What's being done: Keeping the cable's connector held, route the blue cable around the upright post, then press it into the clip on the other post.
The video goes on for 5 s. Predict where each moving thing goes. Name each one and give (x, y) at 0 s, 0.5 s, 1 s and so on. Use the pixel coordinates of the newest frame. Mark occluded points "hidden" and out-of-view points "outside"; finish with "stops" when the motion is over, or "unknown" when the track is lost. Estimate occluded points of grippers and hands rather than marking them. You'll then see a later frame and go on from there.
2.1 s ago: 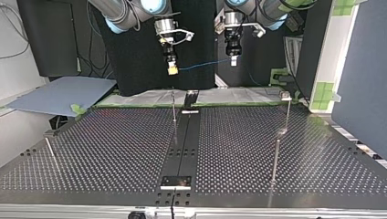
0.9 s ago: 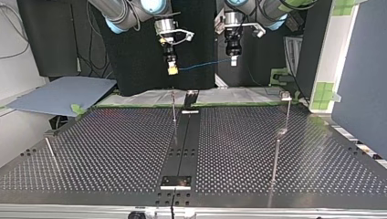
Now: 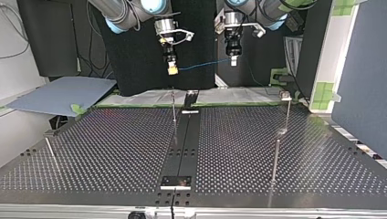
blue cable with connector: (229, 60) (229, 60) (229, 60) (229, 60) (229, 60) (229, 60) (230, 59) (231, 56) (232, 56) (233, 58) (235, 66)
robot's right gripper: (173, 70) (173, 70) (173, 70) (173, 70) (173, 70) (174, 66) (175, 59) (175, 58) (175, 60) (183, 74) (181, 83)

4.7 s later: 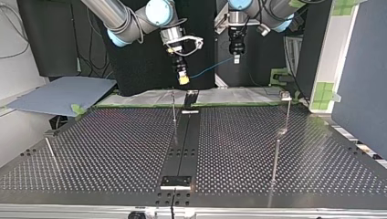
blue cable with connector: (233, 60) (235, 70) (241, 79) (246, 89) (251, 105) (255, 120) (260, 132) (263, 136) (260, 136) (258, 135) (256, 133)
robot's left gripper: (236, 61) (239, 73) (250, 82) (263, 94) (275, 114) (291, 137) (305, 160) (319, 165) (320, 170) (302, 161) (289, 158)
robot's right gripper: (183, 78) (178, 86) (180, 91) (186, 103) (189, 118) (190, 135) (196, 142) (198, 146) (199, 142) (197, 139) (201, 126)

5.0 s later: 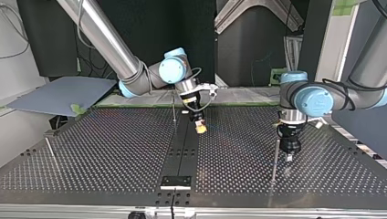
blue cable with connector: (256, 133) (255, 130) (252, 128) (251, 127) (250, 125) (249, 122) (247, 121) (245, 120) stops
robot's left gripper: (289, 158) (287, 159) (278, 152) (278, 152) (278, 152) (279, 152) (280, 153) stops
robot's right gripper: (201, 126) (203, 116) (202, 111) (198, 101) (196, 93) (194, 84) (188, 72) (179, 66) (169, 63) (162, 67) (160, 66)

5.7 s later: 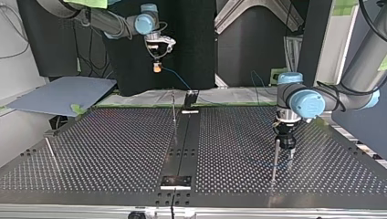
robot's left gripper: (285, 153) (287, 154) (287, 153) (283, 151) (283, 146) (284, 149) (286, 149) (287, 148) (291, 143) (294, 137) (294, 136)
robot's right gripper: (158, 67) (155, 79) (156, 74) stops

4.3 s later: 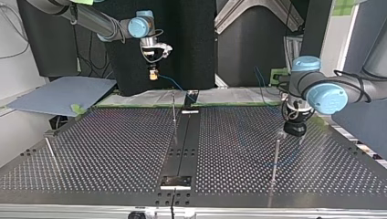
robot's left gripper: (293, 139) (295, 135) (293, 136) (297, 135) (295, 136) (298, 138) (297, 134) (295, 130) (302, 125) (303, 121) (303, 119)

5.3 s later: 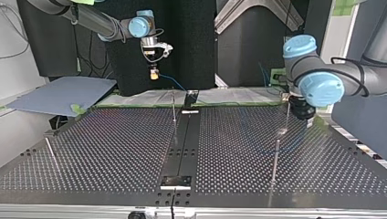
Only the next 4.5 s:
robot's left gripper: (304, 120) (302, 119) (304, 118) (305, 125) (302, 134) (306, 143) (302, 154) (315, 169) (315, 184) (310, 177)

